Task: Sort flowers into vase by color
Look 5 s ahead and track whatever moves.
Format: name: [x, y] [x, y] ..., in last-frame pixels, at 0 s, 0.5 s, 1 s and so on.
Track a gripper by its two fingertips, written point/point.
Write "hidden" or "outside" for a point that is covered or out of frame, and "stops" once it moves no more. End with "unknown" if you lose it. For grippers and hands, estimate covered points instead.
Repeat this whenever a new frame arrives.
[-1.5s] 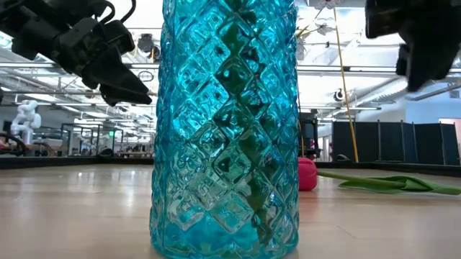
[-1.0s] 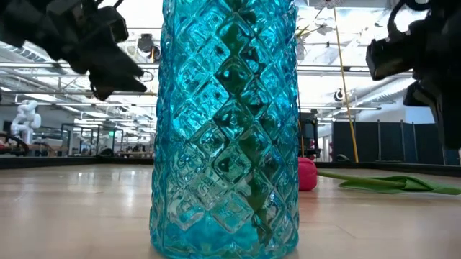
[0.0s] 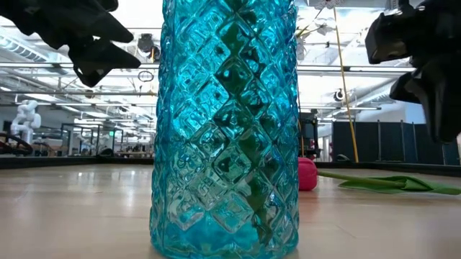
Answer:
blue textured glass vase: [225, 129] [225, 129] [225, 129] [225, 129] [225, 129] [225, 129] [225, 129] [225, 129] [225, 129] [181, 129] [54, 127]
pink tulip with green stem: [373, 181] [377, 179] [382, 178] [386, 177] hidden hidden hidden hidden hidden hidden hidden
robot's right gripper: [446, 144]/[441, 145] [414, 142]/[403, 145] [444, 216]/[423, 210] [458, 198]/[457, 198] [432, 17]/[432, 17] outside outside outside outside outside outside

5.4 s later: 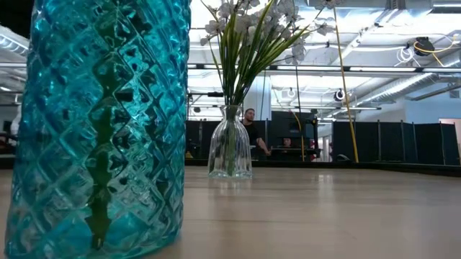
blue textured glass vase: [102, 129] [102, 129] [111, 129] [119, 129] [148, 129] [189, 128] [222, 126] [239, 123] [242, 119] [238, 121] [238, 121]
robot's left gripper: [110, 49]/[90, 18] [64, 40]/outside [110, 2]/outside outside outside outside outside outside outside outside outside

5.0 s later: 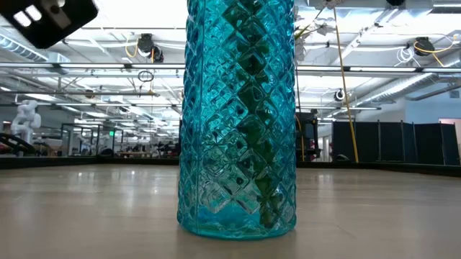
robot's left gripper: outside [102, 80]/[73, 64] [150, 79]/[141, 69] [149, 90]/[147, 80] [134, 69]/[128, 55] [119, 31]/[108, 14] [117, 47]/[105, 32] [117, 54]/[105, 40] stops
robot's right gripper: outside [428, 58]/[426, 59] [401, 107]/[401, 107] [370, 92]/[370, 92] [388, 97]/[388, 97] [410, 80]/[410, 80] [398, 42]/[398, 42] [385, 39]/[385, 39] [364, 52]/[364, 52] [373, 56]/[373, 56] [371, 58]/[371, 58]

